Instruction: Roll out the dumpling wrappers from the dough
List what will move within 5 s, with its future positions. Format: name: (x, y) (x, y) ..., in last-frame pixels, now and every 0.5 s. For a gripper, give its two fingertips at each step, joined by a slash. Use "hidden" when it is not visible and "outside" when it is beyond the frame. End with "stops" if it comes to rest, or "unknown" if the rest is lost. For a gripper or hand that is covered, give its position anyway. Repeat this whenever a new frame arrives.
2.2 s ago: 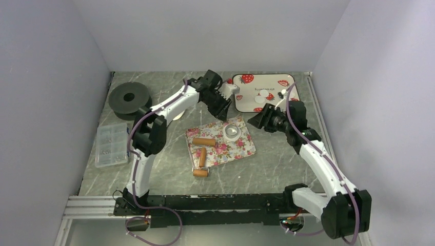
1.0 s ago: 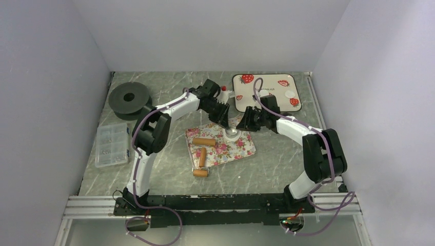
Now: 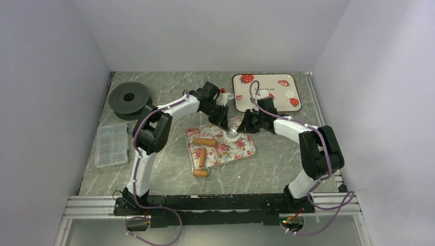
robot's right gripper: (237, 131)/(238, 131) (237, 131)/(238, 131) (237, 131)/(238, 131) (237, 131)/(238, 131) (237, 131)/(238, 131) (237, 131)/(238, 131) (237, 131)/(237, 131) (237, 130)/(238, 130) (237, 136)/(238, 136) (236, 138)/(236, 138) (236, 139)/(236, 139)

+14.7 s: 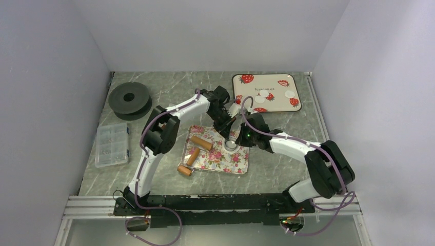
metal spatula with wooden handle: (169, 122) (169, 122) (169, 122) (169, 122) (169, 122) (169, 122) (169, 122) (169, 122) (169, 122) (169, 122) (171, 106)
robot's left gripper: (228, 140)/(228, 140) (228, 140)/(228, 140) (228, 140)/(228, 140) (228, 140)/(228, 140) (227, 140)/(227, 140) (227, 140)/(227, 141) (225, 139)/(226, 141) (209, 125)/(214, 133) (155, 121)/(164, 127) (162, 127)/(166, 130) (169, 121)/(170, 122)
robot's right gripper: (236, 142)/(237, 142) (236, 142)/(237, 142) (236, 142)/(237, 142) (237, 144)/(237, 144) (236, 142)/(237, 143) (237, 142)/(237, 142) (233, 138)/(238, 138) (231, 130)/(241, 130) (230, 127)/(245, 124) stops

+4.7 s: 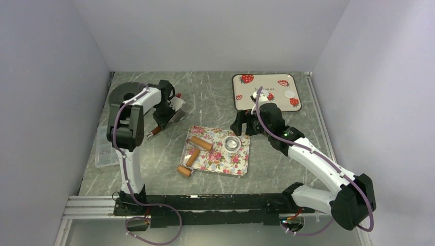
metal spatula with wooden handle: (169, 122) (173, 92) (176, 83) (179, 86) (186, 91) (184, 101) (178, 107) (175, 111) (176, 119) (179, 124) (181, 124)
robot's left gripper: (163, 129)/(163, 129) (175, 101)/(176, 101) (181, 94)/(182, 93) (182, 94)/(183, 93) (180, 100)/(183, 96) (177, 106)/(182, 113) (184, 104)/(183, 117) (185, 115)/(185, 118) (191, 117)/(191, 120) (191, 121)/(192, 123) (193, 121)/(194, 123)
robot's right gripper: (231, 126)/(247, 124) (228, 119)/(243, 116) (183, 94)/(199, 91) (179, 104)/(187, 103) (185, 106)/(189, 106) (195, 112)/(198, 112) (190, 118)/(192, 118) (189, 117)/(191, 117) (194, 112)/(201, 112) (199, 107)/(207, 108) (194, 106)/(200, 108)

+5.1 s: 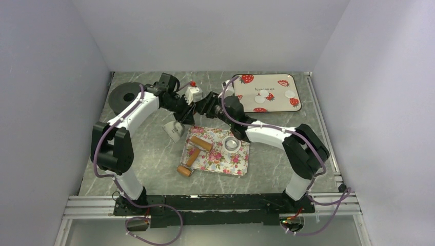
metal spatula with wooden handle: (181, 124) (179, 122) (205, 112) (252, 128) (252, 138) (250, 137) (250, 139) (250, 141) (251, 142) stops
robot's left gripper: (194, 121)/(195, 124) (191, 119)/(193, 121) (189, 99)/(193, 110) (221, 121)/(224, 131) (230, 134)/(232, 142) (230, 136)/(232, 141) (231, 138)/(232, 141) (230, 139)/(231, 142) stops
robot's right gripper: (192, 104)/(198, 106) (189, 103)/(191, 104) (216, 90)/(219, 91) (263, 108)/(268, 109) (263, 120)/(267, 121) (261, 119)/(265, 121) (260, 121)/(265, 122) (257, 124)/(262, 125) (257, 122)/(261, 123) (255, 123)/(260, 124) (254, 125)/(258, 125)

